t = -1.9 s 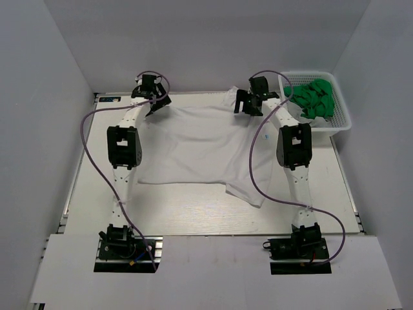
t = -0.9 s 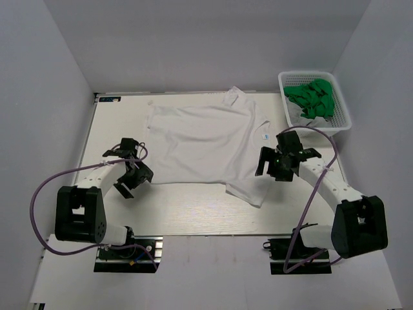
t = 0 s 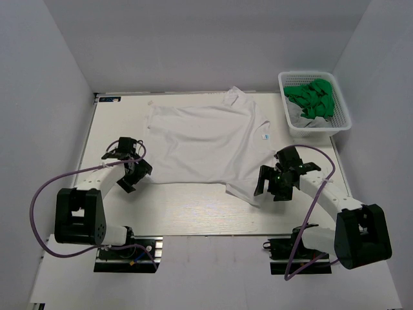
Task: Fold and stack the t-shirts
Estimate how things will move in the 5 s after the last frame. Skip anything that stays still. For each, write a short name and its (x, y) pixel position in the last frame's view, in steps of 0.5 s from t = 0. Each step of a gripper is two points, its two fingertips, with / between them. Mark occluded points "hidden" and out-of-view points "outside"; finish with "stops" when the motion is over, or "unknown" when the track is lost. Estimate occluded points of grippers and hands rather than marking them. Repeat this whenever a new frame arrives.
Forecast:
white t-shirt: (209, 146) (209, 146) (209, 145) (209, 144) (208, 140) (208, 128) (208, 117) (208, 147) (206, 166) (209, 169) (210, 167)
robot's left gripper: (135, 188)/(148, 174) (134, 186)/(148, 171) (142, 178)/(142, 178) (142, 178)/(142, 178) (142, 164)/(142, 164) (119, 93)/(119, 93) (84, 64)/(84, 64) (49, 83)/(49, 83) (118, 87)/(118, 87) (149, 128)/(149, 128) (153, 120)/(153, 120)
robot's right gripper: (255, 194)/(273, 199) (255, 195)/(273, 200) (255, 197)/(273, 202) (252, 202)/(263, 205) (257, 173)/(257, 173) (289, 95)/(289, 95) (326, 71)/(326, 71) (364, 86)/(364, 86) (294, 71)/(294, 71) (254, 111)/(254, 111) (249, 109)/(249, 109)

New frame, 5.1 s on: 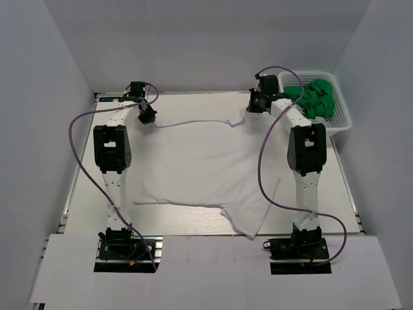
white t-shirt: (210, 166) (210, 172) (210, 176) (211, 178) (211, 178) (212, 170) (210, 159) stops
robot's left gripper: (153, 121)/(153, 121) (145, 128)/(145, 128) (144, 146)/(144, 146) (137, 166)/(151, 155) (141, 143)/(156, 130) (151, 147)/(164, 135) (150, 132)/(163, 119) (132, 148)/(148, 134) (130, 190)/(145, 175) (135, 187)/(141, 180) (144, 178)/(144, 178)
robot's right gripper: (249, 110)/(249, 110) (258, 126)/(258, 126) (261, 154)/(261, 154) (255, 172)/(268, 179) (248, 136)/(264, 142) (248, 143)/(264, 148) (246, 125)/(262, 127) (243, 126)/(261, 128) (247, 180)/(266, 182) (248, 183)/(266, 186) (248, 191)/(267, 193)

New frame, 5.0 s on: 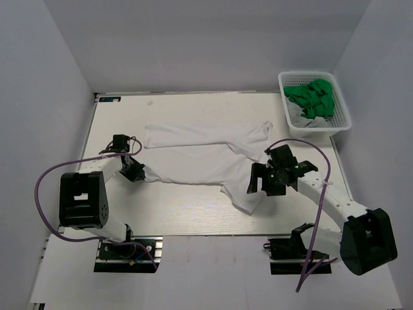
white t-shirt: (210, 159) (210, 159) (209, 157) (208, 154) (208, 149) (207, 145) stops
robot's left gripper: (144, 178)/(144, 178) (143, 180)/(143, 180) (141, 183)/(141, 183) (141, 166)/(141, 166) (143, 151)/(143, 151) (143, 148)/(143, 148) (139, 152)/(150, 139) (138, 137)/(151, 122) (151, 136)/(166, 123) (153, 137)/(168, 125) (161, 125)/(176, 114)
robot's right gripper: (248, 192)/(266, 194) (244, 210)/(257, 211) (251, 210)/(251, 210) (250, 176)/(250, 176) (254, 152)/(254, 152) (253, 138)/(253, 138) (249, 127)/(253, 127) (244, 127)/(262, 126) (216, 142)/(230, 142) (213, 132)/(226, 133) (220, 116)/(236, 117)

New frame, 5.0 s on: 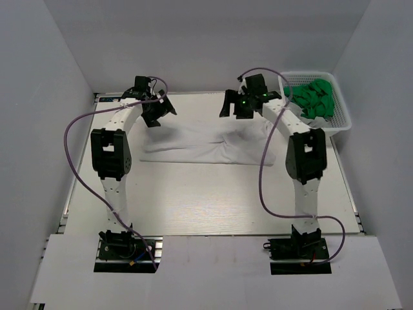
white t-shirt: (208, 145) (209, 151) (211, 167) (215, 169) (216, 168) (211, 161) (206, 154) stops
robot's left gripper: (161, 125)/(176, 114) (161, 144)/(176, 134) (184, 211)/(202, 201) (187, 183)/(205, 175) (158, 178)/(180, 172) (156, 182)/(177, 176) (162, 182)/(183, 176) (173, 210)/(193, 204) (180, 215)/(197, 211) (187, 217)/(195, 216) (192, 214)/(192, 214)
robot's right gripper: (220, 115)/(236, 117) (232, 143)/(249, 147) (217, 124)/(231, 127) (215, 107)/(230, 106) (211, 163)/(228, 156) (203, 164)/(221, 159) (197, 149)/(215, 149) (219, 171)/(235, 170) (231, 202)/(248, 202) (229, 204)/(241, 205) (235, 207)/(235, 207)

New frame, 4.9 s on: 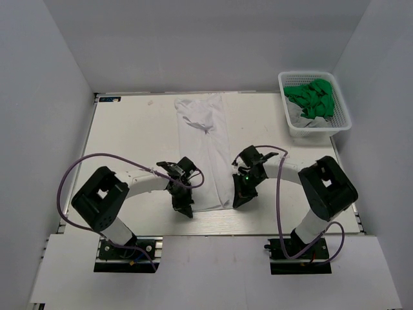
white t-shirt: (206, 154) (206, 151) (206, 142) (206, 135) (205, 134) (204, 133) (204, 132) (204, 132) (204, 132) (208, 144) (213, 157)
robot's left gripper: (192, 216)/(192, 216) (197, 199)/(197, 199) (195, 169)/(195, 169) (191, 148)/(191, 148) (185, 143)/(185, 143) (180, 137)/(197, 129) (176, 138)/(194, 132) (177, 169)/(195, 164) (182, 168)/(195, 163) (190, 167)/(191, 167) (189, 189)/(190, 188)
robot's right gripper: (234, 206)/(234, 206) (234, 198)/(234, 198) (227, 163)/(227, 163) (221, 139)/(221, 139) (221, 135)/(221, 135) (213, 120)/(226, 125) (218, 130)/(232, 134) (225, 156)/(239, 161) (223, 156)/(234, 161) (229, 163)/(229, 163) (239, 189)/(239, 189)

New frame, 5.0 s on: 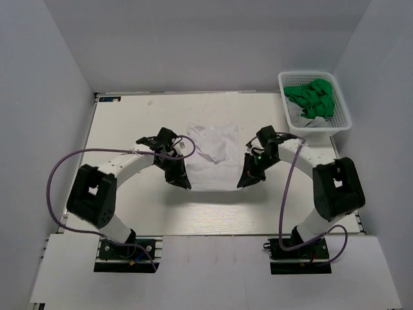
white t-shirt: (213, 157) (215, 170) (216, 175) (214, 167) (215, 158) (217, 153) stops
robot's left gripper: (189, 188)/(190, 187) (189, 186)/(189, 186) (189, 169)/(189, 168) (188, 153)/(189, 153) (196, 138)/(197, 138) (195, 125)/(211, 119) (205, 139)/(219, 134) (203, 148)/(218, 143) (201, 139)/(217, 135) (199, 165)/(214, 159) (197, 168)/(212, 162)
robot's right gripper: (238, 187)/(238, 187) (245, 196)/(245, 196) (242, 175)/(242, 175) (238, 160)/(238, 160) (238, 148)/(238, 148) (243, 121)/(255, 131) (230, 133)/(242, 141) (234, 134)/(245, 143) (228, 123)/(241, 130) (224, 162)/(235, 172) (230, 160)/(240, 168)

